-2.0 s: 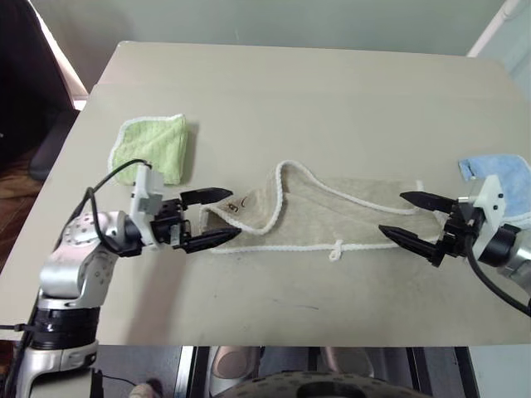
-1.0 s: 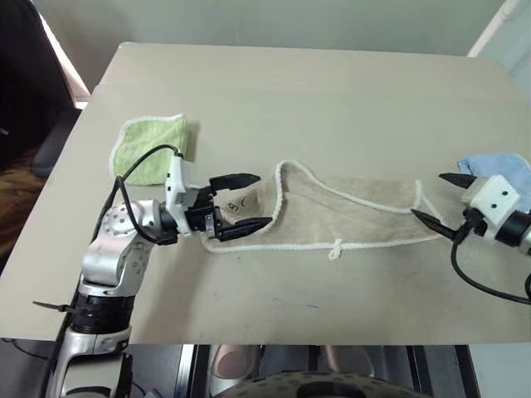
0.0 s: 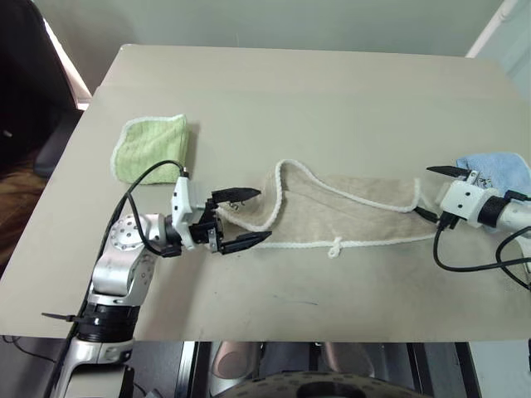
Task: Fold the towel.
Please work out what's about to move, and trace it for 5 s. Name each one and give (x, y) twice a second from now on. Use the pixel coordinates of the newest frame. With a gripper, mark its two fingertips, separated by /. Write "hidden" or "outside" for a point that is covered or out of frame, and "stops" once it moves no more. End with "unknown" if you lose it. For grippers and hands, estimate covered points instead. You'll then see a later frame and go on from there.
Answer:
beige towel with white trim: (324, 213) (324, 213) (324, 213) (324, 212) (330, 204) (337, 195) (337, 191) (335, 191) (337, 191) (305, 148) (317, 83)
left gripper: (261, 192)/(273, 232) (260, 192)/(271, 233) (260, 192)/(271, 233) (259, 192)/(270, 233) (257, 196)/(267, 238) (254, 201)/(264, 243) (256, 201)/(266, 240) (262, 184)/(271, 218) (256, 201)/(256, 207) (182, 93)/(184, 96) (178, 12)/(182, 16)
right gripper: (426, 168)/(412, 207) (397, 169)/(383, 207) (398, 166)/(389, 206) (395, 188)/(399, 193) (406, 154)/(407, 159) (417, 120)/(416, 125) (418, 108)/(416, 113) (415, 109)/(413, 115) (414, 112)/(412, 118) (435, 103)/(433, 107) (452, 57)/(451, 61)

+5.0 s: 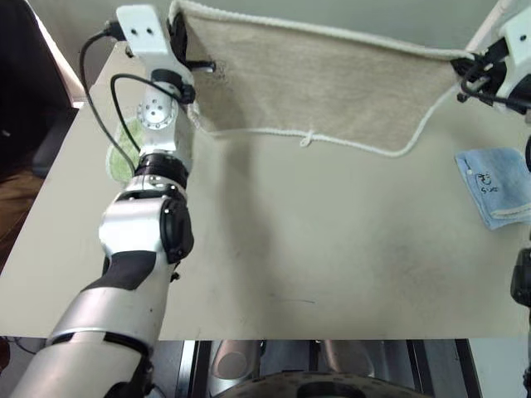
beige towel with white trim: (317, 83) (325, 99) (334, 114) (314, 161) (319, 213) (312, 225) (302, 221) stops
left gripper: (178, 12)/(182, 16) (202, 50)/(204, 54) (226, 88)/(226, 92) (193, 133)/(193, 137) (197, 196)/(197, 198) (192, 242)/(192, 245) (180, 220)/(180, 223) (188, 200)/(188, 202) (183, 186)/(193, 197) (189, 159)/(205, 179) (242, 147)/(254, 177)
right gripper: (452, 57)/(451, 61) (466, 70)/(465, 74) (480, 83)/(480, 86) (449, 166)/(447, 169) (458, 235)/(456, 238) (454, 238)/(452, 241) (429, 211)/(427, 215) (413, 196)/(412, 199) (416, 175)/(403, 196) (429, 166)/(409, 188) (419, 219)/(415, 212)

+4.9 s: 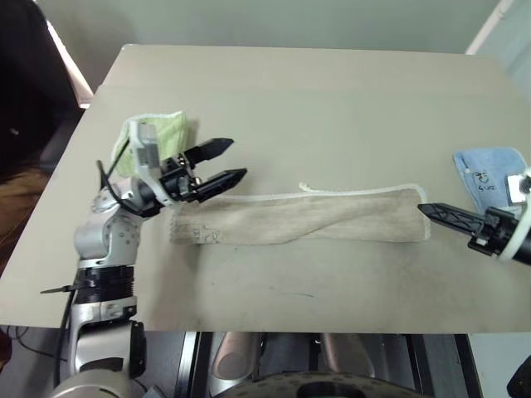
beige towel with white trim: (300, 217) (300, 217) (303, 218) (305, 218) (327, 225) (345, 229) (336, 227) (315, 227) (308, 227) stops
left gripper: (235, 141)/(248, 170) (270, 171)/(279, 203) (274, 174)/(282, 206) (277, 177)/(285, 210) (275, 179)/(283, 211) (273, 176)/(282, 207) (272, 174)/(281, 206) (271, 175)/(281, 206) (272, 174)/(280, 207) (280, 168)/(289, 196) (327, 176)/(327, 179)
right gripper: (421, 210)/(417, 206) (410, 257)/(407, 239) (413, 250)/(411, 233) (417, 242)/(415, 226) (444, 245)/(442, 240) (466, 237)/(464, 233) (432, 229)/(429, 227) (375, 241)/(373, 242) (353, 243)/(341, 250) (383, 204)/(358, 220) (382, 189)/(380, 192)

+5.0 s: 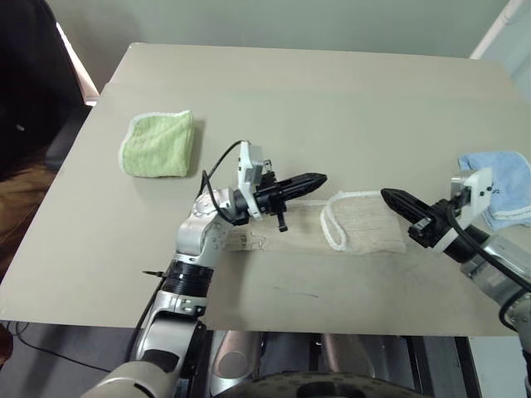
beige towel with white trim: (310, 226) (310, 226) (310, 229) (309, 231) (308, 233) (307, 234) (307, 234) (315, 234) (322, 234) (324, 234) (327, 226)
left gripper: (327, 176)/(327, 179) (368, 203)/(368, 206) (351, 241)/(351, 245) (339, 230)/(339, 232) (265, 168)/(279, 183) (207, 218)/(212, 216) (206, 250)/(216, 236) (225, 249)/(235, 226) (241, 243)/(251, 218) (249, 228)/(255, 216) (261, 194)/(265, 191)
right gripper: (382, 189)/(380, 192) (377, 189)/(375, 192) (363, 205)/(361, 206) (367, 198)/(364, 201) (362, 191)/(346, 207) (354, 187)/(334, 211) (346, 191)/(326, 212) (349, 193)/(328, 212) (354, 191)/(331, 209) (356, 191)/(332, 208) (369, 189)/(344, 206)

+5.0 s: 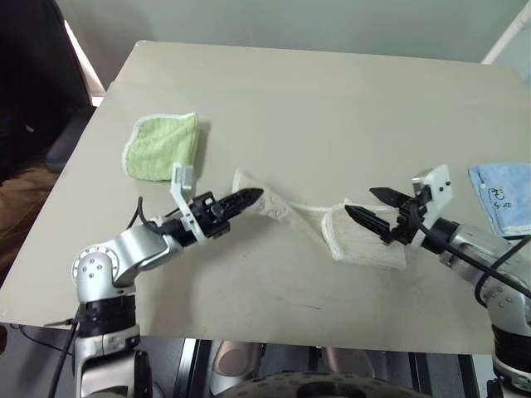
beige towel with white trim: (327, 226) (338, 224) (352, 228) (358, 233) (362, 237) (364, 236) stops
left gripper: (261, 194)/(265, 191) (309, 209)/(312, 206) (350, 223)/(353, 221) (369, 240)/(372, 239) (386, 252)/(389, 252) (374, 227)/(385, 231) (352, 183)/(370, 198) (359, 177)/(366, 196) (365, 221)/(365, 223) (349, 243)/(349, 245) (332, 227)/(332, 230)
right gripper: (369, 189)/(344, 206) (408, 198)/(380, 212) (434, 201)/(401, 211) (440, 205)/(406, 213) (440, 208)/(407, 214) (430, 200)/(398, 208) (413, 188)/(385, 196) (373, 191)/(370, 193) (389, 201)/(387, 203) (392, 211)/(388, 212) (398, 217)/(395, 216)

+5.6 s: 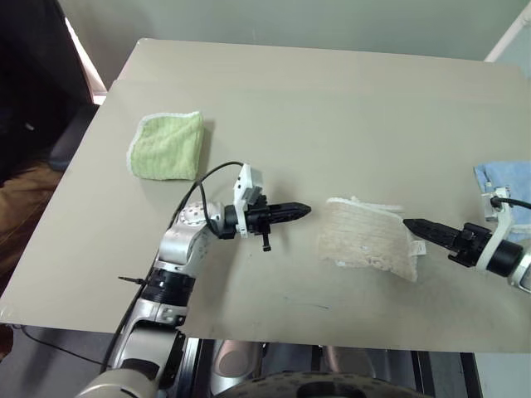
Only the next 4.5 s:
beige towel with white trim: (368, 236) (361, 235) (352, 235) (375, 211) (514, 168) (519, 161) (523, 156) (519, 174) (519, 184) (519, 191)
left gripper: (311, 207)/(311, 211) (309, 206)/(309, 209) (310, 203)/(310, 206) (320, 193)/(320, 197) (329, 185)/(329, 188) (338, 187)/(338, 190) stops
right gripper: (407, 225)/(402, 221) (383, 243)/(378, 240) (374, 245)/(370, 241) (394, 216)/(391, 213) (524, 173)/(522, 169) outside outside outside outside outside

